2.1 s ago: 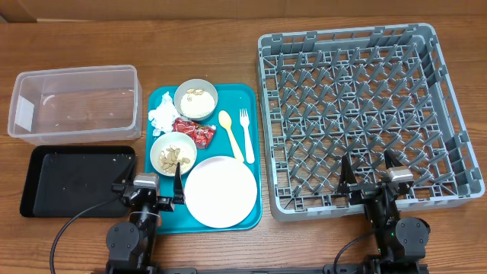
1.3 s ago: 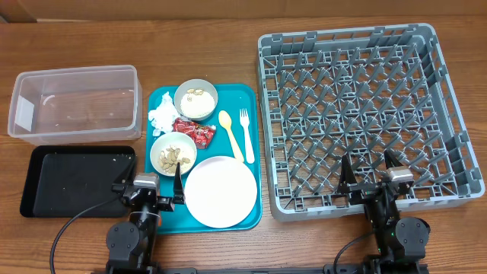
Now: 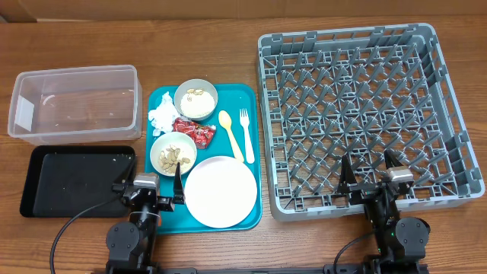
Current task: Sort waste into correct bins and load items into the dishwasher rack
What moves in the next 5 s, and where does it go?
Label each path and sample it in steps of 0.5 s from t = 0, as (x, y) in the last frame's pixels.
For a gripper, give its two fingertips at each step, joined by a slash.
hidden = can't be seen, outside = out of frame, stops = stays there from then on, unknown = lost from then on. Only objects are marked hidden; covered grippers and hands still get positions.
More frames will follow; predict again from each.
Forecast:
robot's right gripper: (345, 156)/(386, 151) (345, 155)/(386, 151) (345, 161)/(387, 154) (343, 175)/(385, 153) (338, 127)/(370, 129) (314, 111)/(347, 113) (247, 125)/(287, 116) (233, 123)/(258, 116) (226, 142)/(242, 139) (238, 132)/(251, 131) (241, 133)/(251, 133)

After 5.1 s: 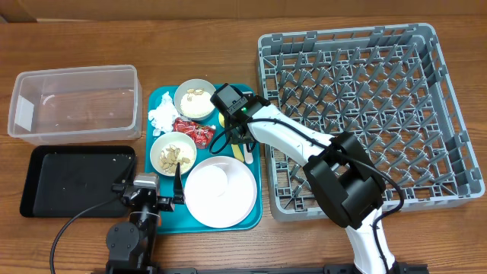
white plastic fork: (246, 136) (244, 133) (260, 126) (275, 119) (282, 125) hidden hidden hidden hidden hidden (282, 126)
yellow plastic spoon: (231, 135) (230, 135) (230, 135) (230, 135) (231, 135) (231, 135) (231, 135) (232, 136) (232, 127) (257, 116) (282, 105)
robot's right gripper: (242, 133)/(250, 133) (244, 129)/(247, 129) (260, 93)/(263, 92) (278, 98)/(286, 97) (248, 106)/(266, 101) (228, 133)/(241, 129) (228, 140)/(241, 136) (234, 140)/(239, 138) (234, 125)/(238, 124) (257, 106)/(262, 105) (281, 110)/(287, 109)

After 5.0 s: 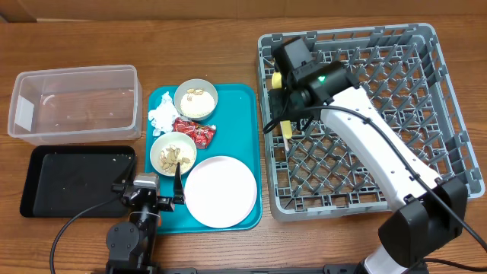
yellow plastic spoon: (282, 105) (279, 110) (276, 128) (275, 139) stops
robot's left gripper: (136, 159)/(178, 164) (136, 159)/(178, 164) (136, 159)/(178, 164) (136, 159)/(178, 164) (136, 159)/(178, 164) (136, 159)/(178, 164) (136, 159)/(178, 164) (136, 159)/(178, 164) (137, 159)/(178, 164) (156, 157)/(195, 170) (152, 147)/(192, 151)
robot's right gripper: (281, 110)/(287, 109) (279, 114)/(285, 113) (276, 121)/(285, 120) (270, 117)/(285, 115) (278, 93)/(298, 90) (260, 106)/(280, 101) (296, 100)/(320, 97) (304, 100)/(329, 97) (328, 111)/(377, 106) (341, 109)/(389, 113) (341, 110)/(389, 116)

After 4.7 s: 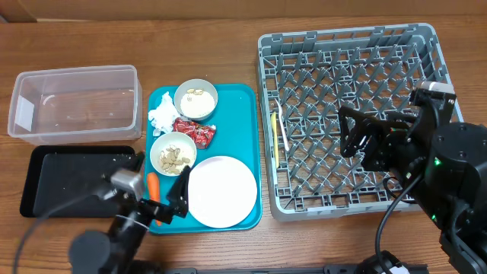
white cup: (209, 182) (209, 182) (209, 182) (209, 182) (207, 180) (216, 159) (233, 125) (253, 119) (261, 123) (263, 124) (304, 107)
robot's left gripper: (145, 153)/(187, 167) (168, 148)/(204, 147) (173, 179)/(208, 171) (172, 181)/(206, 175) (194, 183)/(196, 182) (199, 152)/(199, 152) (220, 109)/(220, 109) (244, 114)/(244, 114) (255, 117)/(255, 117) (255, 110)/(261, 123) (239, 108)/(258, 120)
robot's right gripper: (342, 110)/(389, 115) (341, 111)/(389, 116) (337, 111)/(384, 116) (334, 111)/(382, 117) (334, 112)/(382, 118) (355, 107)/(400, 121) (315, 114)/(339, 110) (292, 131)/(294, 106) (274, 144)/(272, 112) (267, 140)/(267, 118) (298, 121)/(312, 104)

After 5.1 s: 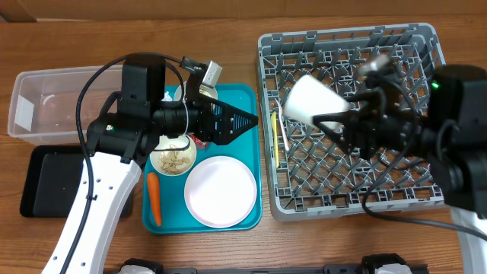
white cup: (315, 103) (382, 129) (388, 144) (393, 157) (384, 157) stops
pale pink plate: (221, 192) (221, 192) (221, 192) (221, 192) (221, 192) (221, 192) (221, 192) (221, 192) (223, 193) (226, 191) (231, 166)
robot's left gripper: (234, 110)/(256, 120) (223, 111)/(250, 118) (223, 112)/(250, 118) (222, 112)/(250, 118) (222, 113)/(250, 119) (203, 142)/(235, 148) (172, 184)/(206, 178) (180, 211)/(203, 203) (191, 211)/(199, 208) (195, 210)/(195, 210) (190, 176)/(190, 176)
robot's right gripper: (315, 119)/(332, 105) (377, 135)/(403, 143) (376, 148)/(401, 157) (384, 150)/(411, 164) (377, 147)/(407, 162) (363, 101)/(397, 110) (349, 109)/(378, 113) stops

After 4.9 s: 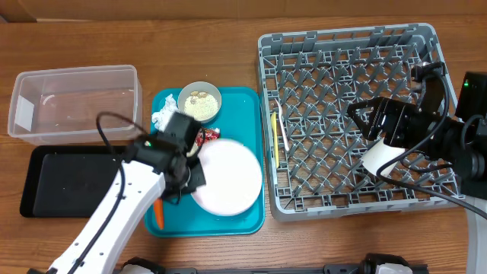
pale pink plate: (224, 177) (257, 125) (282, 113) (292, 114) (337, 103) (385, 89) (404, 84) (398, 88) (390, 93) stops
robot's left gripper: (189, 189)/(189, 189) (213, 119)/(213, 119) (238, 114)/(238, 114) (244, 118)/(245, 118) (217, 120)/(250, 126) (210, 112)/(246, 119) (209, 111)/(246, 119) (208, 111)/(247, 120) (188, 117)/(232, 125) (165, 151)/(206, 148) (172, 163)/(208, 160)
robot's right gripper: (348, 110)/(378, 115) (337, 123)/(362, 119) (303, 134)/(322, 120) (305, 118)/(309, 116) (352, 109)/(357, 108) (416, 80)/(422, 81) (418, 89)/(423, 90) (407, 80)/(416, 79) (392, 73)/(409, 73) (347, 91)/(369, 87) (311, 113)/(338, 112)

